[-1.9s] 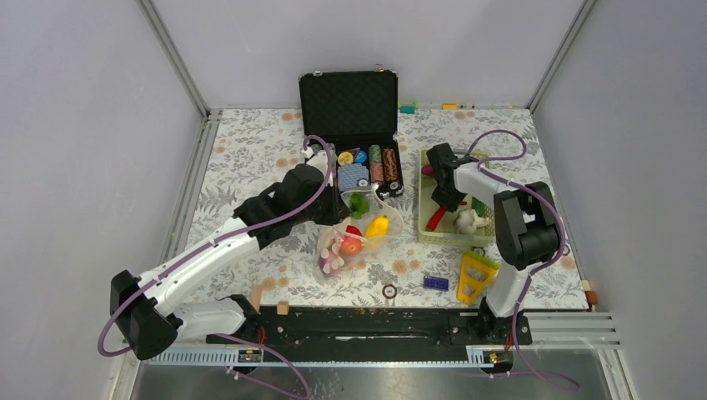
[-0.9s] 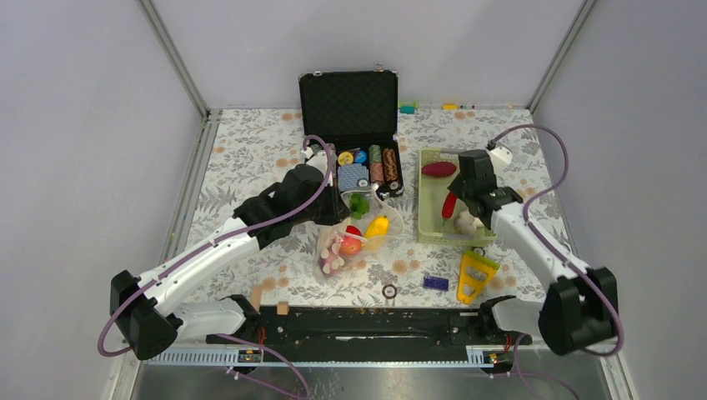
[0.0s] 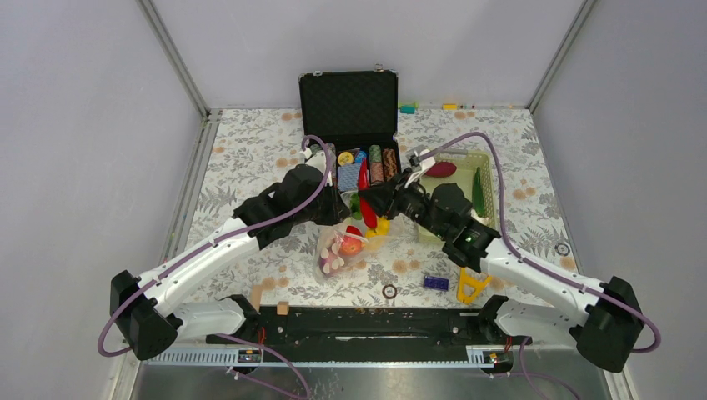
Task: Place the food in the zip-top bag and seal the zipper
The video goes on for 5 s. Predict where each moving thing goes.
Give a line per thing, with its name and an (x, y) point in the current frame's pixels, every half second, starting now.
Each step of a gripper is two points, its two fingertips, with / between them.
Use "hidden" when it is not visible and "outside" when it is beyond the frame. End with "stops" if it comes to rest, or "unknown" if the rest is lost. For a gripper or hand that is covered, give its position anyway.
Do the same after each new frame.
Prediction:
red chili pepper: (366, 199) (354, 213) (349, 236) (344, 247) (342, 250) stops
purple sweet potato: (439, 169) (439, 169) (439, 169) (439, 169) (439, 169) (439, 169) (439, 170) (446, 173) (416, 196) (367, 221) (360, 222)
robot's right gripper: (359, 190)/(364, 187) (351, 217)/(355, 214) (348, 228)/(361, 217) (364, 209)/(392, 198) (430, 170)/(455, 187) (433, 163)/(445, 187) (438, 161)/(443, 177) (444, 176)/(450, 188) (411, 176)/(421, 176) (360, 227)/(368, 217) (348, 227)/(364, 211)

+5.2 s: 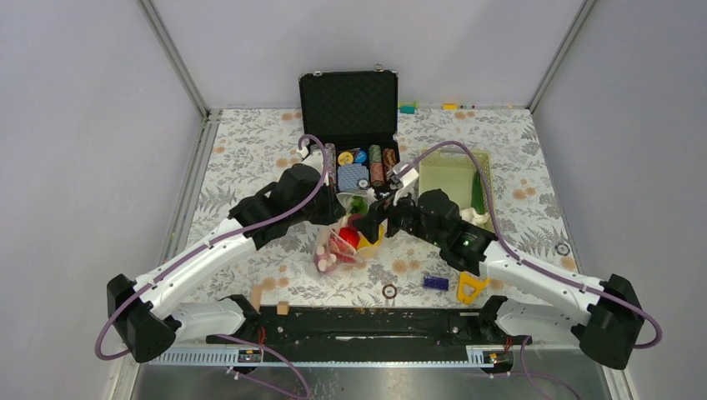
white mushroom cluster: (473, 218) (471, 219) (471, 218) (470, 216) (462, 215) (454, 218) (452, 220) (446, 213) (445, 195) (401, 210) (365, 227)
light green plastic basket: (456, 196) (456, 196) (456, 196) (456, 196) (449, 194) (442, 192) (442, 192) (441, 188) stops
robot's right gripper: (352, 220)/(374, 203) (428, 189)/(459, 197) (450, 201)/(476, 214) (459, 205)/(477, 213) (456, 209)/(471, 214) (446, 205)/(461, 210) (447, 216)/(464, 222) (454, 217)/(454, 217) (453, 197)/(453, 197) (412, 198)/(412, 198) (367, 225)/(367, 225)

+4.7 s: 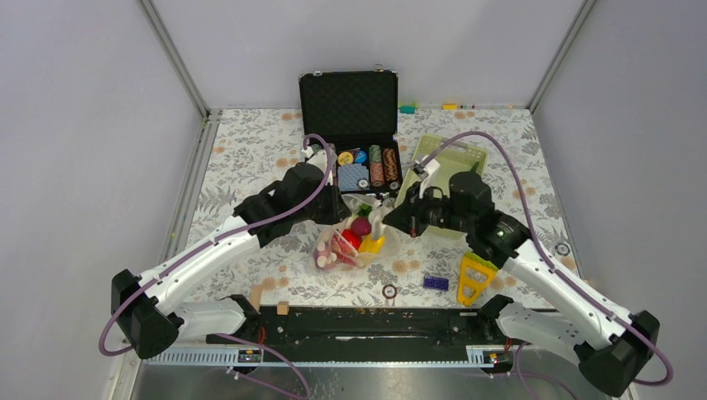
clear polka-dot zip-top bag: (353, 234) (354, 234) (356, 234) (356, 234) (358, 234) (359, 232) (356, 224) (352, 220) stops
red chili pepper: (340, 252) (341, 252) (341, 253) (342, 253) (343, 253) (345, 252) (341, 243) (336, 238) (335, 236) stops
purple sweet potato: (360, 227) (359, 227) hidden (361, 224) (363, 224) (366, 224) (364, 214) (358, 209) (357, 208) stops
white mushroom cluster: (379, 220) (359, 231) (354, 236) (356, 236) (358, 234) (361, 234) (358, 226) (352, 220) (351, 219) stops
robot's left gripper: (350, 212)/(350, 212) (351, 213)/(352, 213) (352, 214)/(352, 214) (352, 213)/(352, 214) (352, 213)/(353, 213) (355, 213)/(356, 213) (352, 205)/(352, 205) (346, 197)/(346, 197) (344, 196)/(344, 196) stops
robot's right gripper: (383, 218)/(383, 218) (369, 224)/(369, 224) (350, 230)/(370, 216) (396, 198)/(428, 189) (430, 167)/(461, 173) (441, 178)/(469, 184) (449, 184)/(478, 188) (452, 191)/(478, 189) (451, 191)/(470, 188) (450, 189)/(470, 185) (456, 201)/(467, 200)

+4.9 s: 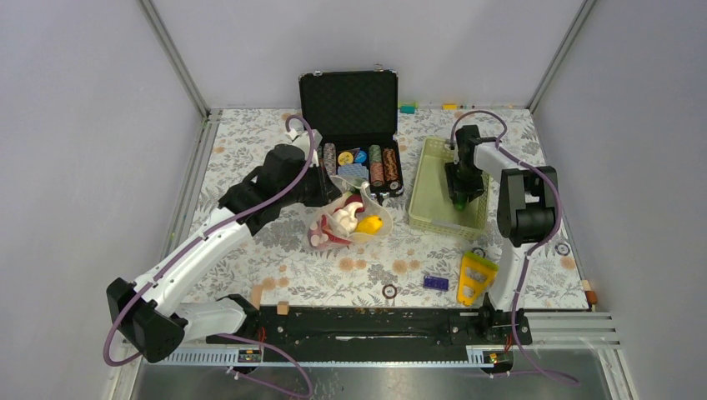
clear polka-dot zip-top bag: (348, 217) (348, 217) (348, 217) (348, 219) (348, 219) (347, 220) (348, 222) (350, 225) (365, 222) (365, 229) (361, 236)
red chili pepper: (331, 233) (331, 233) (331, 233) (332, 236) (334, 236) (334, 238) (335, 238) (336, 239) (354, 241) (355, 246) (350, 253)
purple sweet potato: (353, 204) (353, 206) (353, 206) (353, 210) (353, 210) (352, 213) (354, 212) (357, 210) hidden hidden (372, 219)
long green cucumber: (462, 188) (464, 185) (417, 169) (363, 194) (351, 202) (358, 221) (369, 225) (380, 227) (369, 214) (367, 219) (371, 230)
robot's left gripper: (340, 193)/(341, 193) (341, 193)/(341, 193) (341, 194)/(341, 194) (343, 198)/(343, 198) (344, 197)/(344, 196) (342, 198)/(343, 197) (343, 203)/(344, 202) (349, 205)/(349, 205) (356, 208)/(357, 208) stops
robot's right gripper: (454, 202)/(469, 200) (459, 196)/(468, 196) (412, 195)/(419, 190) (363, 219)/(366, 210) (353, 224)/(356, 215) (367, 244)/(369, 235) (372, 249)/(375, 241) (377, 237)/(383, 231) (358, 216)/(366, 216) (355, 211)/(378, 210) (368, 211)/(395, 200)

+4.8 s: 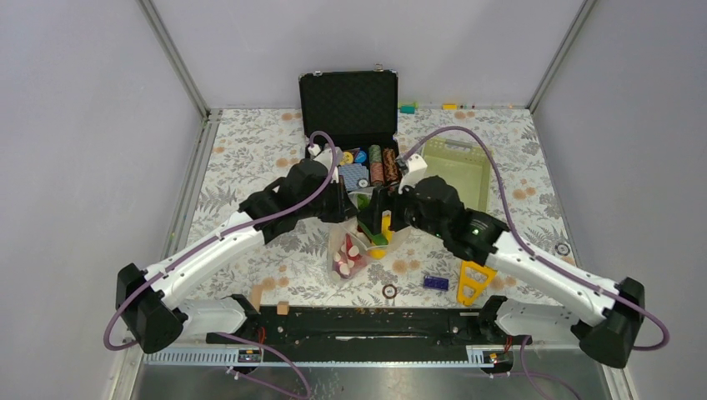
red chili pepper: (350, 253) (350, 253) (350, 253) (367, 252) (378, 256) (377, 264) (376, 263) (377, 258) (377, 257) hidden hidden
purple sweet potato: (372, 219) (372, 219) (372, 219) hidden hidden hidden hidden hidden hidden (346, 233) (346, 238)
robot's left gripper: (358, 212)/(358, 212) (358, 211)/(359, 211) (358, 211)/(359, 211) (360, 209)/(361, 209) (369, 217)/(383, 219) (334, 199)/(363, 209) (289, 179)/(315, 189) (326, 190)/(334, 212) (339, 191)/(341, 202) (343, 204)/(343, 206) (345, 210)/(345, 211)
robot's right gripper: (358, 214)/(384, 205) (387, 214)/(417, 207) (398, 221)/(398, 221) (372, 197)/(372, 197) (371, 209)/(371, 209) (374, 208)/(374, 208) (374, 201)/(374, 201) (369, 201)/(369, 201) (366, 202)/(366, 202) (365, 200)/(366, 199) (374, 220)/(380, 188)

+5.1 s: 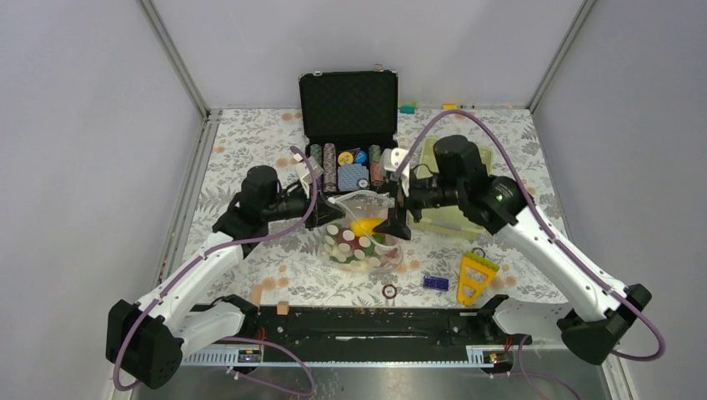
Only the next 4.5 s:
clear polka-dot zip-top bag: (360, 232) (359, 237) (364, 246) (375, 248) (377, 249) (376, 249) (376, 249) (369, 248) stops
purple sweet potato: (346, 240) (346, 245) (350, 253) (362, 255) (362, 254) (362, 256) (362, 257) (353, 255) stops
robot's left gripper: (345, 211)/(346, 213) (345, 220)/(346, 221) (341, 222)/(342, 224) (344, 227)/(346, 231) (347, 229)/(351, 238) (347, 230)/(348, 232) stops
robot's right gripper: (372, 229)/(376, 192) (366, 253)/(370, 219) (396, 246)/(397, 244) (407, 236)/(407, 236) (404, 240)/(404, 240) (404, 240)/(404, 240) (395, 256)/(402, 221) (352, 225)/(355, 190) (333, 227)/(333, 208) (332, 230)/(332, 222)

